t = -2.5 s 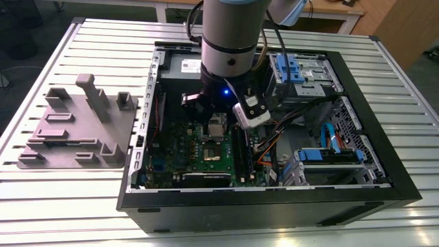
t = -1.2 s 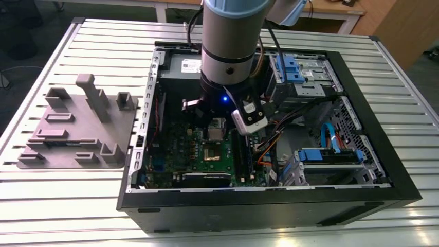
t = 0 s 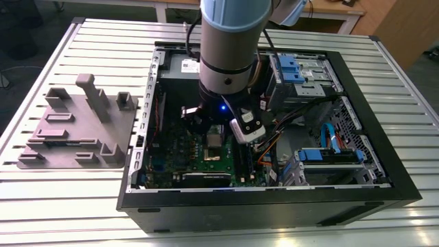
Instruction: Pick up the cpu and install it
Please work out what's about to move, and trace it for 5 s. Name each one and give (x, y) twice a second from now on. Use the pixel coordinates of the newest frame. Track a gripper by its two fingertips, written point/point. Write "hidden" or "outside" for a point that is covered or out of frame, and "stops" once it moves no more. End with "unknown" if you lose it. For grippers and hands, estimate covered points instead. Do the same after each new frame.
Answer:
square silver CPU: (214, 140) (214, 142) (213, 145) (213, 149) stops
gripper: (226, 144)/(209, 144) (225, 146)/(208, 146) (225, 149)/(208, 150) (224, 153)/(208, 153) stops

